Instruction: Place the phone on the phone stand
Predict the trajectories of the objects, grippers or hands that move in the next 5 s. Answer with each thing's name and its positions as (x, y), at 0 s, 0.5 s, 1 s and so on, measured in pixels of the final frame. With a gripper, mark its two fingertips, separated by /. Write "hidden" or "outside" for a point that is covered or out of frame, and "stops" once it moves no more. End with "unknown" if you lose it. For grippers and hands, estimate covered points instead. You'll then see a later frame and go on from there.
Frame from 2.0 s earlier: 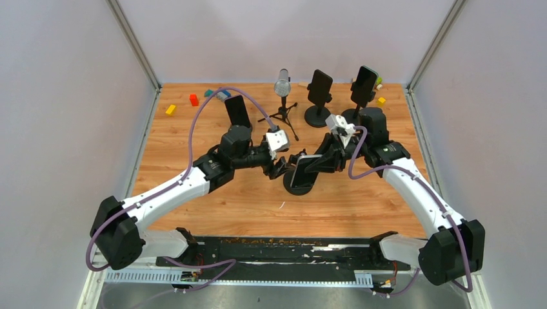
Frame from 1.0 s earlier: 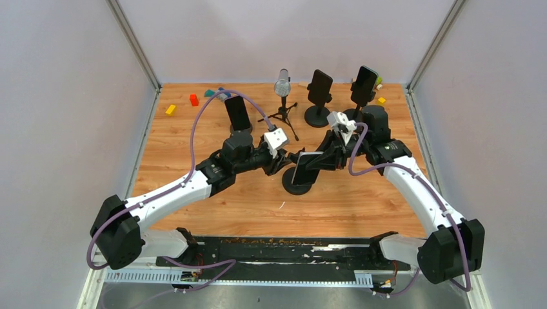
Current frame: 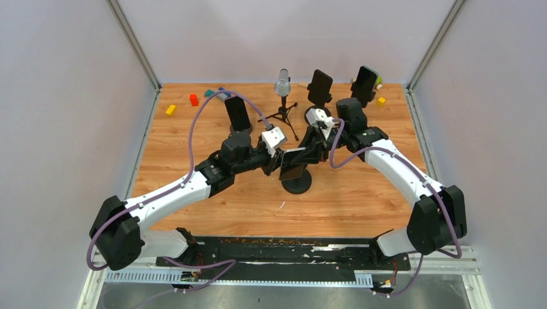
black phone with silver edge: (292, 164) (291, 163) (293, 164) (295, 164) (296, 162) (297, 160) (299, 158) (302, 157) (304, 155) stops
left gripper: (285, 162)/(287, 155) (285, 162)/(287, 155) (285, 162)/(288, 155) (286, 162)/(288, 155) (286, 161)/(289, 154) (287, 159)/(290, 153) (288, 158)/(291, 152) (290, 157)/(292, 151) (292, 155)/(294, 150) stops
right gripper: (291, 162)/(297, 150) (290, 161)/(297, 149) (292, 163)/(298, 151) (293, 163)/(299, 152) (295, 161)/(301, 150) (297, 158)/(303, 148) (299, 156)/(305, 147) (302, 154)/(308, 146) (304, 153)/(310, 145) stops

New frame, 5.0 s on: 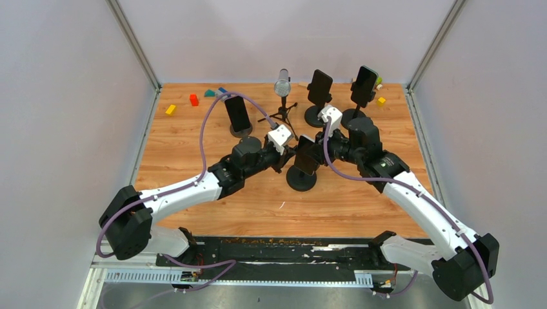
black phone with silver edge: (306, 155) (307, 155) (308, 154) (309, 154) (309, 155) (309, 155) (310, 154) (313, 149) (316, 144) (318, 141) (310, 145)
black round-base phone stand: (303, 169) (303, 168) (304, 168) (304, 168) (304, 168) (304, 168) (305, 167) (309, 163) (314, 158) (316, 156) (308, 160)
left gripper: (295, 154)/(297, 149) (296, 153)/(298, 147) (297, 154)/(298, 148) (297, 154)/(298, 148) (297, 154)/(299, 149) (297, 154)/(299, 149) (298, 157)/(299, 151) (301, 167)/(299, 161) (305, 178)/(300, 172) (304, 181)/(297, 174) (291, 163)/(284, 158)
right gripper: (309, 154)/(313, 145) (310, 153)/(314, 144) (311, 153)/(315, 144) (311, 153)/(315, 145) (311, 154)/(316, 145) (312, 154)/(317, 145) (313, 153)/(318, 145) (316, 150)/(321, 142) (320, 148)/(324, 139) (323, 146)/(327, 137) (315, 146)/(320, 137)

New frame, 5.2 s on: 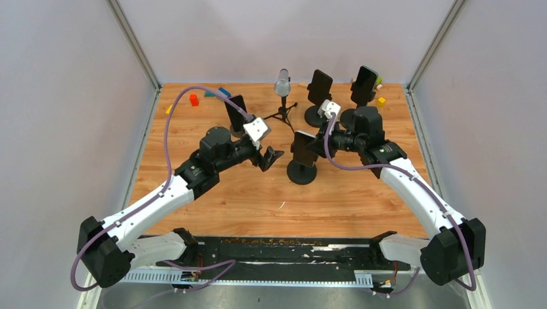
black phone with silver edge: (304, 149) (294, 163) (293, 167) (293, 169) (292, 170) (292, 169) (292, 169) (292, 169) (292, 169) (280, 163) (251, 142)
black round-base phone stand: (303, 163) (292, 177) (289, 180) (289, 180) (288, 181) (288, 181) (288, 181) (288, 181) (288, 181) (277, 177) (251, 159)
left gripper: (283, 154)/(275, 149) (285, 170)/(278, 162) (287, 171)/(283, 161) (290, 168)/(288, 158) (292, 166)/(293, 154) (293, 167)/(294, 154) (294, 168)/(295, 154) (295, 167)/(295, 154) (295, 165)/(294, 154) (283, 158)/(280, 149) (253, 138)/(248, 128)
right gripper: (309, 147)/(314, 138) (295, 161)/(300, 151) (293, 166)/(298, 155) (293, 169)/(297, 156) (294, 171)/(298, 157) (303, 173)/(309, 153) (312, 174)/(319, 150) (315, 173)/(322, 150) (317, 172)/(325, 149) stops

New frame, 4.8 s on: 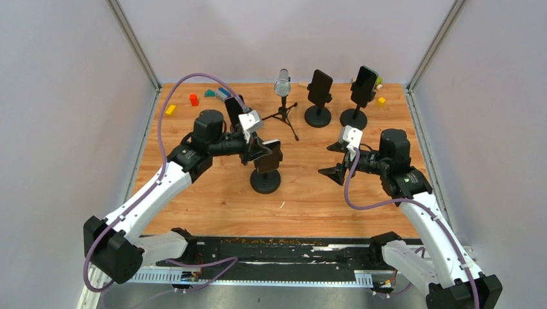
black phone with silver edge: (268, 157) (232, 126) (207, 106) (201, 98) stops
black round-base phone stand: (266, 172) (235, 145) (211, 128) (205, 119) stops
left gripper: (271, 153)/(267, 143) (235, 122)/(229, 112) (208, 100)/(203, 93) (202, 93)/(197, 87) (201, 92)/(196, 85) (200, 106)/(197, 96) (197, 130)/(198, 115) (195, 154)/(200, 135) (194, 175)/(201, 153) (193, 183)/(199, 159) (191, 183)/(197, 158)
right gripper: (318, 171)/(327, 148) (318, 171)/(327, 148) (319, 171)/(327, 148) (319, 170)/(328, 147) (319, 169)/(328, 146) (327, 168)/(335, 144) (341, 166)/(346, 142) (355, 164)/(358, 139) (366, 169)/(367, 145) (370, 174)/(370, 151) (369, 174)/(370, 151)

